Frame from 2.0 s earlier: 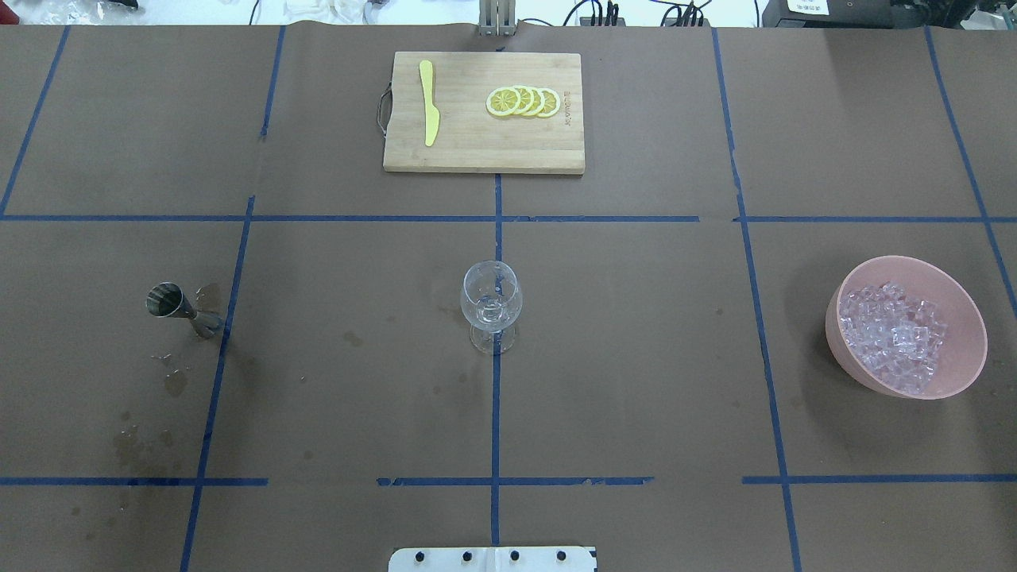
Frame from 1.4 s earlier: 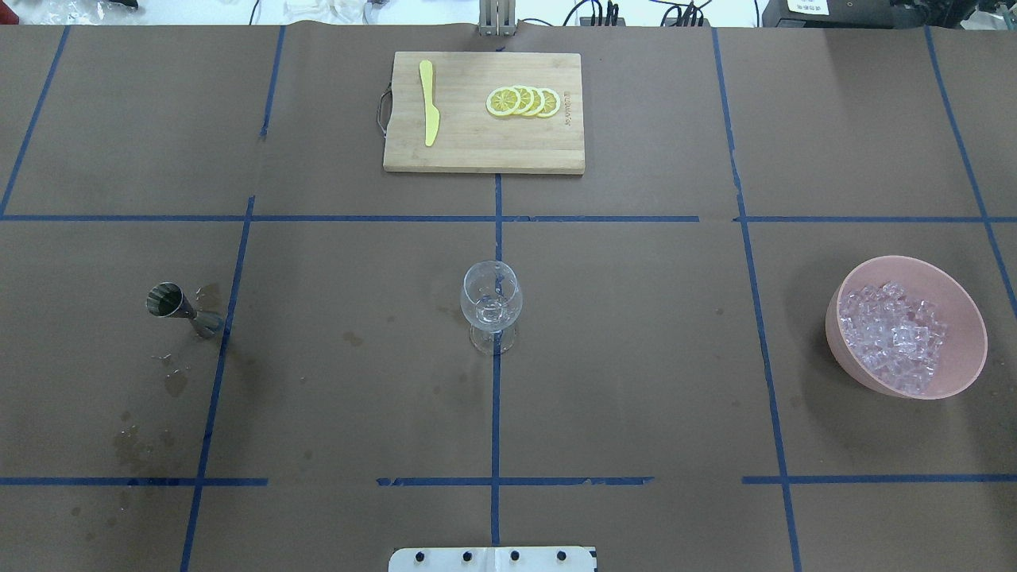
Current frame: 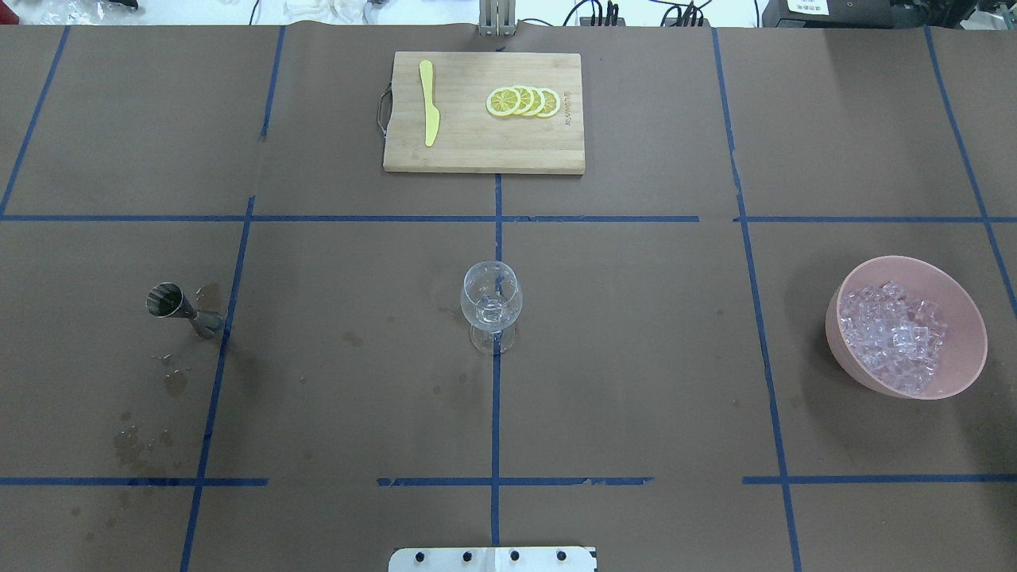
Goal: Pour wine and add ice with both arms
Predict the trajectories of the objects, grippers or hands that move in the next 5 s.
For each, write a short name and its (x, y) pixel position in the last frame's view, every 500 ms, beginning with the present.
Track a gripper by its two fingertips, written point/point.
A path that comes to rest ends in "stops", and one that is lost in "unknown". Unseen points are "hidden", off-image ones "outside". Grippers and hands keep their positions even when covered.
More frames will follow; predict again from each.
robot's left gripper: outside (16, 135)/(74, 166) (62, 185)/(127, 210) (102, 243)/(166, 258) (125, 270)/(188, 281) (149, 294)/(209, 304) (162, 308)/(219, 317) (185, 305)/(206, 308) (185, 302)/(203, 305) (188, 298)/(201, 300) (196, 288)/(210, 292)

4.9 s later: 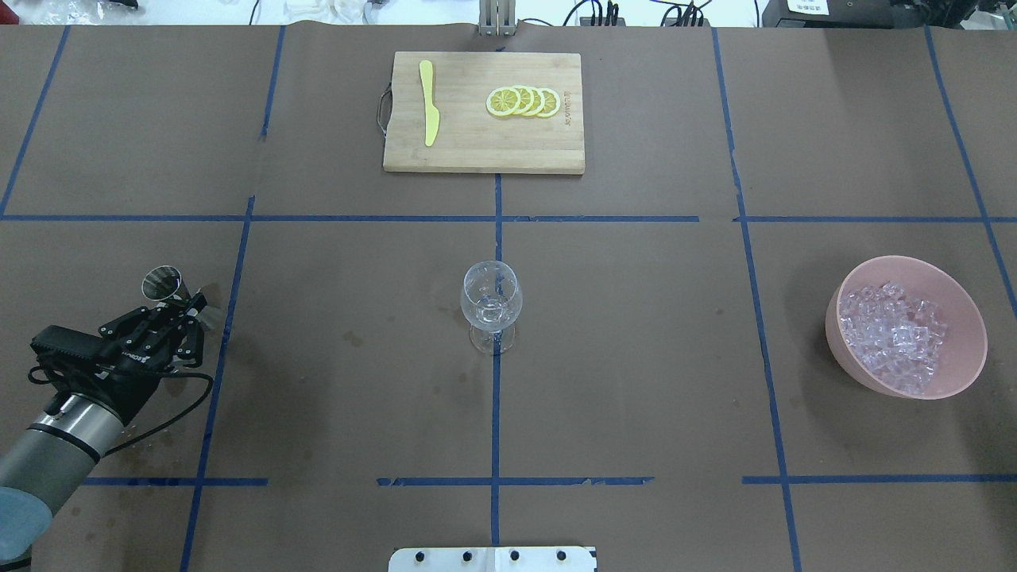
steel jigger: (180, 299) (242, 284) (303, 268) (359, 258) (407, 252) (424, 251) (428, 251) (439, 249) (437, 244) (421, 232) (421, 234)
robot's left gripper: (190, 292)/(204, 296) (247, 267)/(261, 273) (302, 251)/(316, 258) (366, 239)/(381, 247) (403, 235)/(416, 245) (416, 232)/(428, 244) (422, 234)/(431, 246) (436, 230)/(442, 243) (436, 224)/(440, 237) (420, 209)/(424, 222) (415, 201)/(418, 214)

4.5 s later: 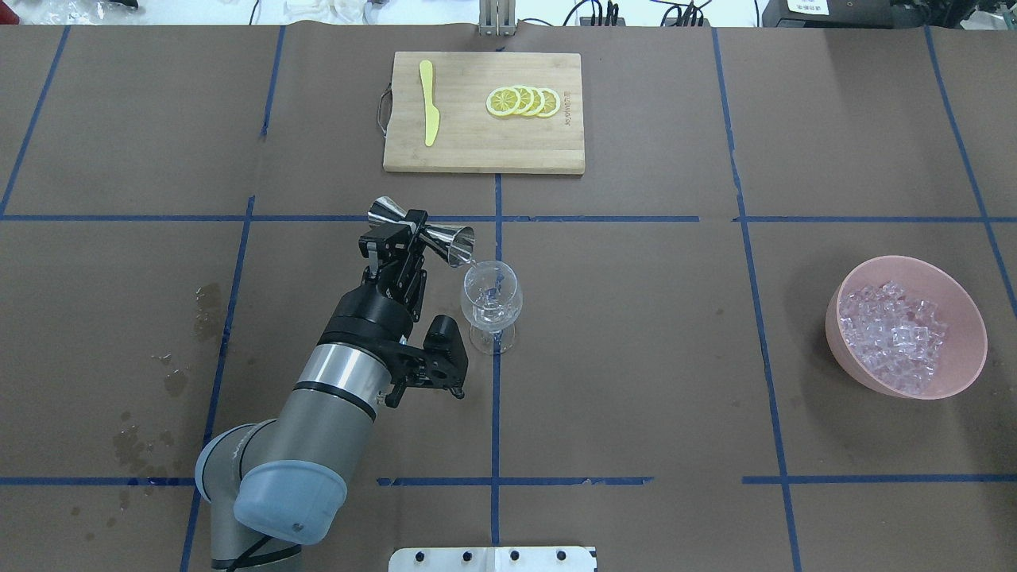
steel jigger: (421, 232) (421, 234) (421, 235) (416, 238) (389, 243) (362, 248) (245, 264) (168, 252) (155, 262) (163, 281) (171, 300)
robot's left gripper: (421, 210)/(425, 223) (415, 201)/(418, 214) (416, 207)/(420, 219) (424, 218)/(430, 230) (440, 232)/(449, 245) (368, 239)/(379, 250) (260, 261)/(272, 269) (168, 244)/(182, 247) (155, 255)/(168, 258) (168, 276)/(181, 279) (177, 293)/(190, 296)

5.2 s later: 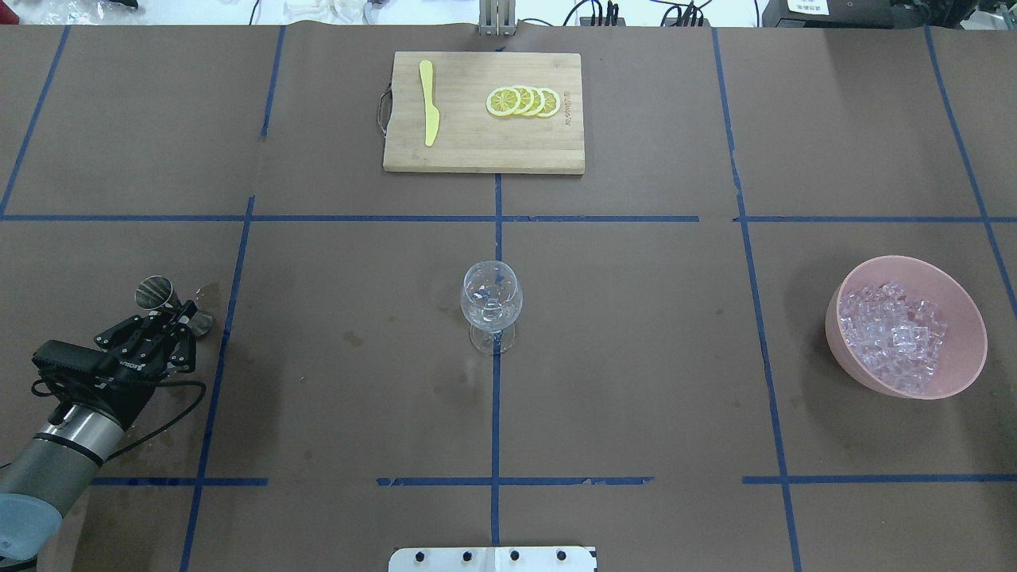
robot's left gripper: (180, 301)/(193, 304) (187, 311)/(200, 314) (190, 312)/(203, 315) (187, 311)/(206, 316) (169, 306)/(210, 316) (128, 289)/(189, 297) (122, 273)/(184, 289) (111, 212)/(171, 241) (38, 115)/(103, 155) outside outside

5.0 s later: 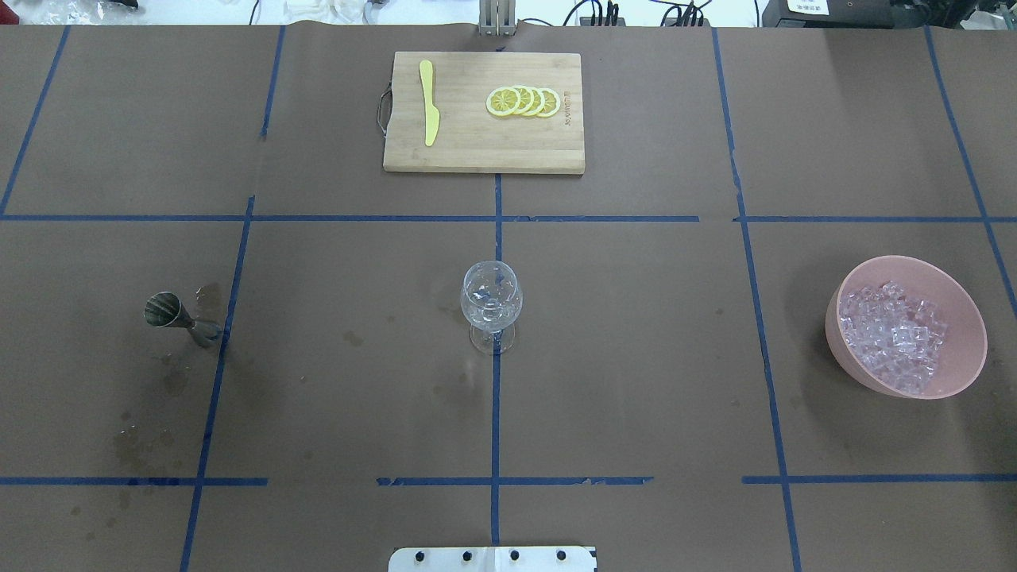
clear ice cube: (903, 337) (903, 337) (903, 337) (903, 337) (903, 337) (903, 337) (903, 337) (900, 337) (880, 324) (817, 297) (702, 271)
robot's right gripper: outside outside (993, 232)/outside (910, 269)/(970, 275) (896, 306)/(945, 310) (880, 325)/(923, 325) (879, 334)/(917, 333) (894, 337)/(910, 337) (884, 327)/(900, 326) (811, 295)/(826, 293) (700, 261)/(716, 261)

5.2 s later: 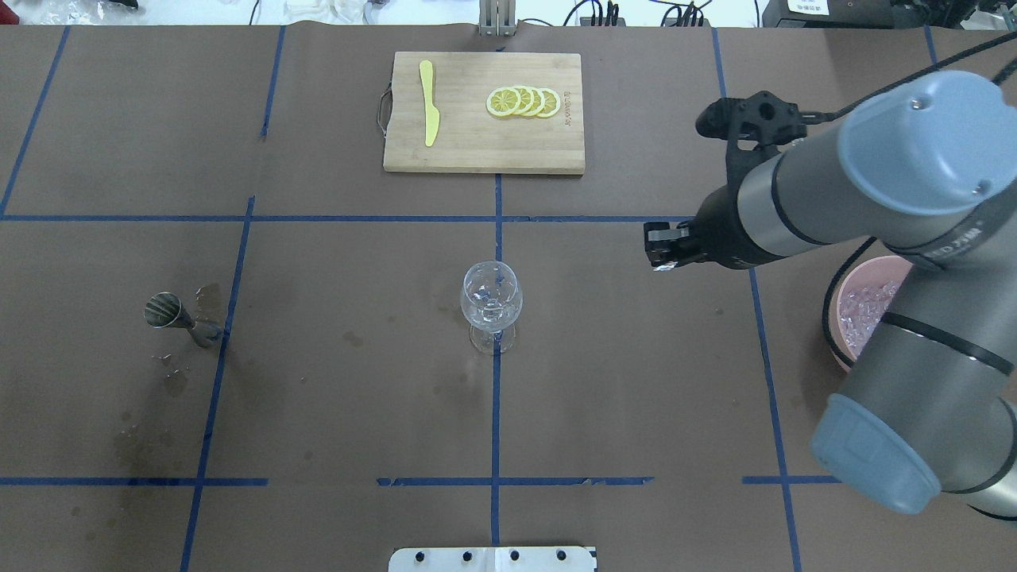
clear ice cube: (663, 262) (566, 268) hidden hidden hidden (491, 304) stops
robot's right gripper: (656, 259)/(673, 259) (540, 265)/(559, 266) (468, 265)/(487, 267) (475, 270)/(493, 271) (470, 280)/(502, 281) (472, 278)/(549, 278) (634, 216)/(704, 201) (884, 213)/(941, 185) outside outside outside

